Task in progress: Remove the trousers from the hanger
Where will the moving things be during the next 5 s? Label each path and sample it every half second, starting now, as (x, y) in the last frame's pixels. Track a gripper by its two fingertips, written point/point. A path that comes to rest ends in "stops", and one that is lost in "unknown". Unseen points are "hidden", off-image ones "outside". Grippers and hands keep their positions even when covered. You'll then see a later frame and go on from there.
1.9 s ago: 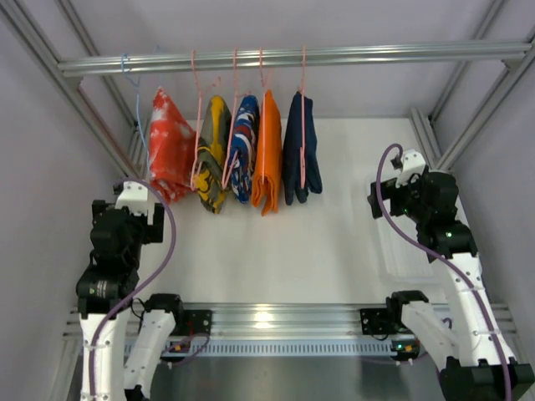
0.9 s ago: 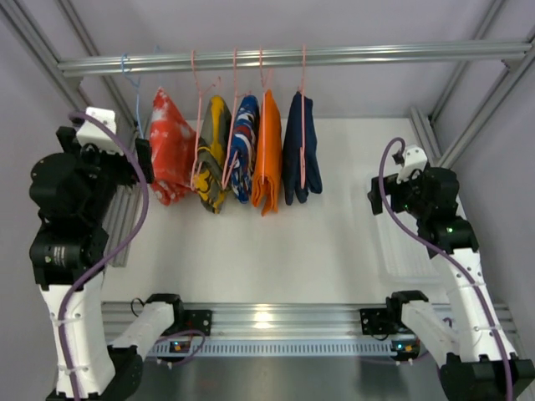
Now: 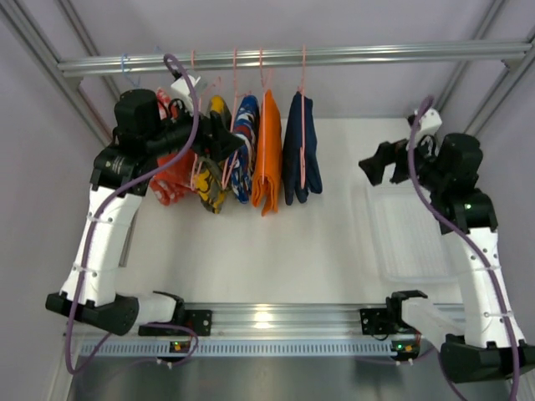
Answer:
dark blue denim trousers: (301, 150) (301, 150) (301, 150) (302, 148) (305, 140) (309, 143) (318, 175) (325, 197) (327, 202) (327, 209) (318, 218)
pink wire hanger: (303, 121) (303, 121) (303, 121) (308, 120) (322, 111) (341, 119) (356, 150) (366, 172) (367, 178) (368, 186) (352, 201)
robot's left gripper: (221, 127)/(244, 141) (204, 124)/(232, 139) (183, 130)/(216, 146) (180, 134)/(213, 149) (181, 135)/(214, 150) (200, 117)/(229, 140) (264, 118)/(270, 163) (321, 129)/(326, 171) (348, 136)/(354, 164) (358, 148)/(359, 154) (353, 158)/(353, 159)
robot's right gripper: (360, 163)/(389, 152) (312, 123)/(326, 124) (291, 108)/(305, 109) (298, 98)/(299, 99) (309, 87)/(310, 87) (333, 97)/(334, 97) (347, 130)/(348, 129) (357, 148)/(358, 147) (356, 151)/(357, 150) (357, 161)/(358, 160) (351, 172)/(378, 148)

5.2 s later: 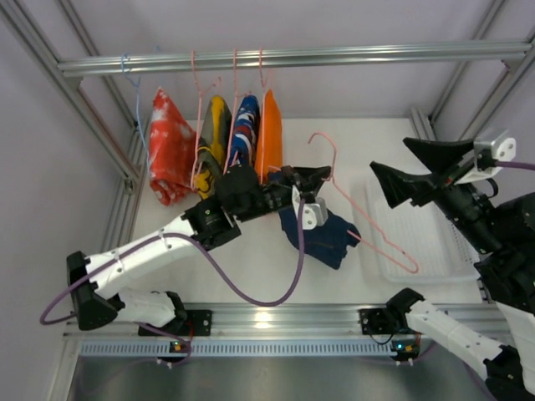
dark blue denim trousers: (313, 222) (289, 238) (310, 227) (305, 226) (301, 228) (316, 222) (343, 220) (370, 206) (409, 178) (437, 181) (424, 174)
pink wire hanger: (344, 209) (328, 212) (324, 197) (319, 186) (319, 179) (328, 200) (329, 237) (315, 267) (298, 287) stops
robot's left gripper: (332, 169)/(332, 170) (319, 155)/(319, 156) (312, 143)/(312, 144) (303, 128)/(304, 129) (302, 122)/(302, 123) (313, 143)/(314, 144) (317, 207)/(317, 208) (312, 246)/(311, 246) (302, 271)/(301, 272) (298, 264)/(298, 265) (300, 258)/(300, 258)
robot's right gripper: (373, 161)/(404, 138) (350, 210)/(376, 181) (342, 247)/(362, 215) (346, 241)/(370, 213) (330, 243)/(347, 208) (353, 208)/(354, 207) (379, 175)/(380, 173) (395, 148)/(397, 146) (480, 95)/(483, 93) (478, 114)/(482, 113) (453, 108)/(455, 107)

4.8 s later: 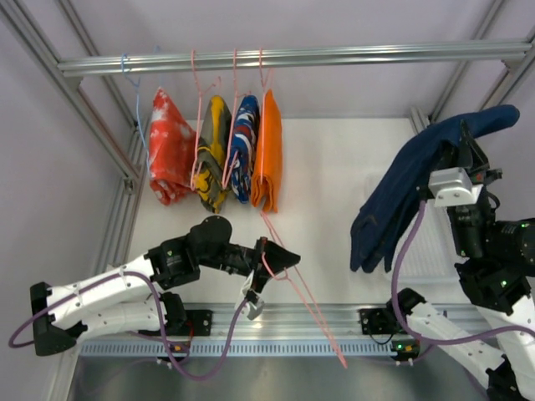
dark blue denim trousers: (418, 180) (435, 159) (458, 201) (406, 207) (398, 219) (395, 220) (395, 223) (394, 228) (409, 223) (418, 238) (414, 234)
pink wire hanger: (299, 287) (300, 282) (303, 280) (304, 277) (305, 275) (310, 275) (309, 276) (308, 275) (308, 272) (312, 268) (313, 270)
robot's left gripper: (300, 261)/(299, 261) (300, 255)/(300, 256) (302, 252)/(302, 252) (302, 249)/(301, 249) (302, 246)/(302, 246) (309, 248)/(309, 248) (310, 250)/(309, 250) (309, 247)/(309, 248) (309, 245)/(309, 245) (311, 241)/(311, 242) (314, 244)/(313, 244)
robot's right gripper: (457, 119)/(460, 118) (505, 86)/(508, 85) (476, 124)/(478, 123) (435, 157)/(435, 156) (443, 220)/(447, 209) (422, 232)/(435, 207) (374, 223)/(396, 198) (362, 214)/(381, 193) (407, 192)/(408, 191) (412, 251)/(413, 250) (409, 212)/(440, 190)

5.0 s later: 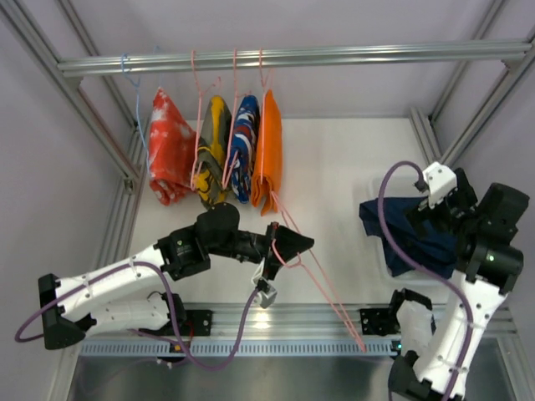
pink wire hanger: (313, 270) (310, 260) (312, 251) (321, 240) (328, 234) (332, 232) (345, 234) (350, 197) (366, 161) (358, 129) (364, 115)
robot's left gripper: (314, 244)/(314, 245) (314, 242)/(313, 243) (314, 231)/(314, 232) (323, 223)/(323, 224) (333, 214)/(332, 215) (333, 211)/(332, 212) (330, 208)/(314, 235) (287, 223)/(276, 253) (281, 204)/(280, 243) (271, 172)/(288, 212) (267, 185)/(283, 222)
robot's right gripper: (407, 212)/(439, 188) (364, 250)/(384, 215) (353, 266)/(366, 235) (355, 244)/(360, 218) (341, 255)/(345, 231) (328, 237)/(329, 233) (337, 228)/(337, 227) (346, 197)/(346, 196) (369, 147)/(370, 147) (357, 115)/(358, 115) (365, 98)/(367, 98)

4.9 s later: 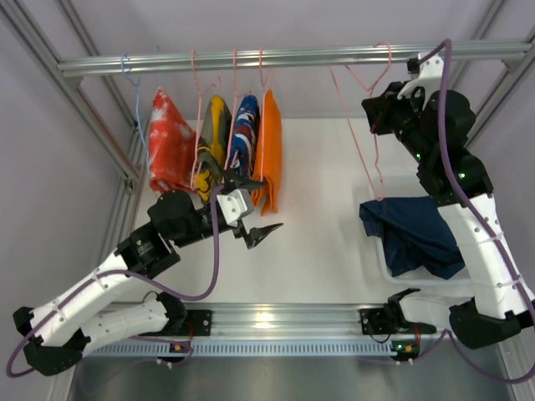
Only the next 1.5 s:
pink wire hanger: (366, 117) (352, 102) (349, 115) (344, 103)
robot's left gripper: (267, 185)/(283, 223) (273, 167)/(291, 204) (260, 167)/(282, 198) (203, 155)/(233, 176)
robot's right gripper: (364, 101)/(365, 100) (346, 89)/(347, 89) (335, 115)/(356, 112) (356, 160)/(391, 147)

